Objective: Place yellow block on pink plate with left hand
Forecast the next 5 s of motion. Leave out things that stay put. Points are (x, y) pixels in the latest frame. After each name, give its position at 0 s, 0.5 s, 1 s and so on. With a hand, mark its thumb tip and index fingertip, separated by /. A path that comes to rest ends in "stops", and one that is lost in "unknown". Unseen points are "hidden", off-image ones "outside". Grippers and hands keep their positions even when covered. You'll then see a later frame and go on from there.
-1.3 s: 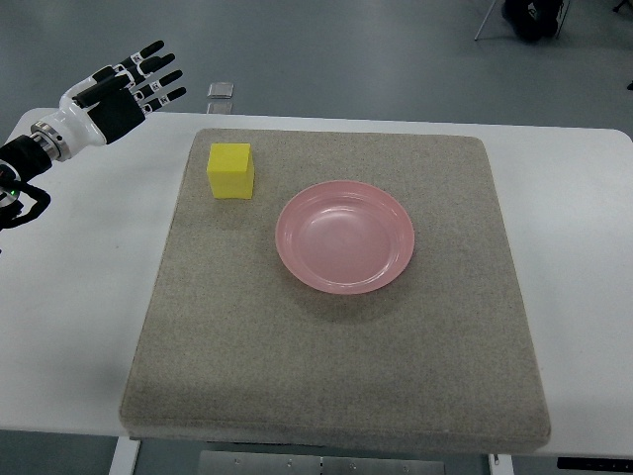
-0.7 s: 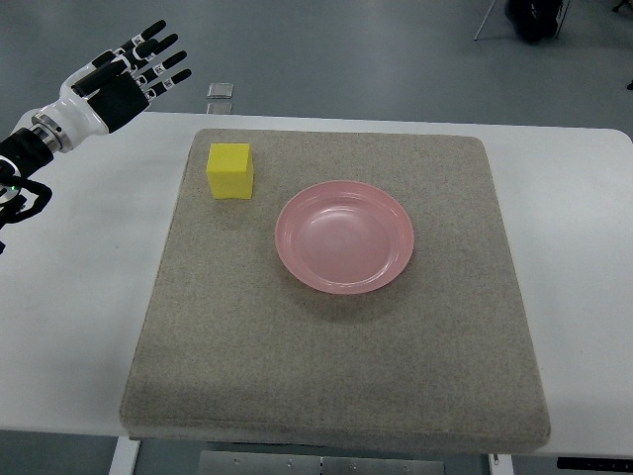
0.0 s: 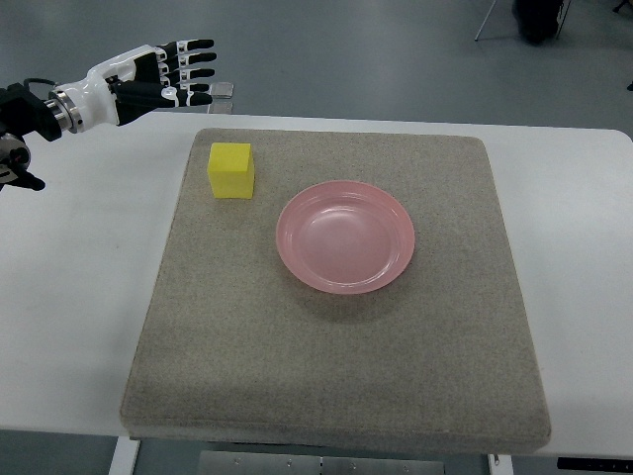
yellow block: (230, 170) (230, 170) (230, 170) (230, 170) (231, 157) (232, 143) (275, 174) (327, 216) (343, 223) stops
black and white robot hand: (211, 99)/(213, 43) (223, 151)/(246, 81) (235, 181)/(265, 116) (239, 197)/(272, 136) (240, 181)/(265, 135) (241, 164)/(257, 135) (281, 196)/(299, 171) (330, 238)/(351, 215) (330, 248)/(382, 193) (317, 224)/(364, 151) (302, 164)/(325, 86)

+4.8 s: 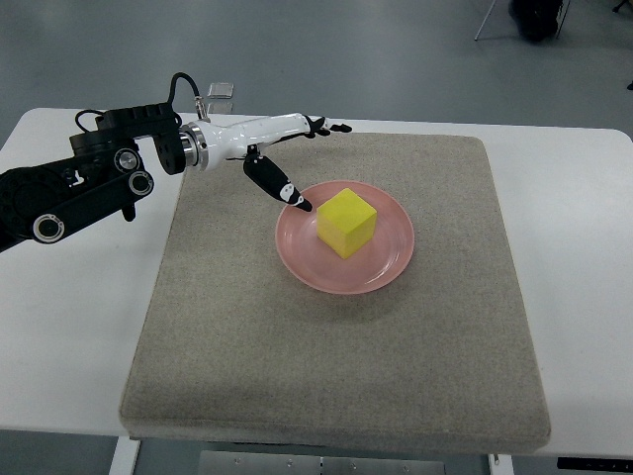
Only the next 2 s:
black and white robot hand: (311, 208)/(351, 129) (292, 113)/(293, 36) (229, 94)/(223, 47) (194, 79)/(207, 58) (185, 85)/(203, 69)

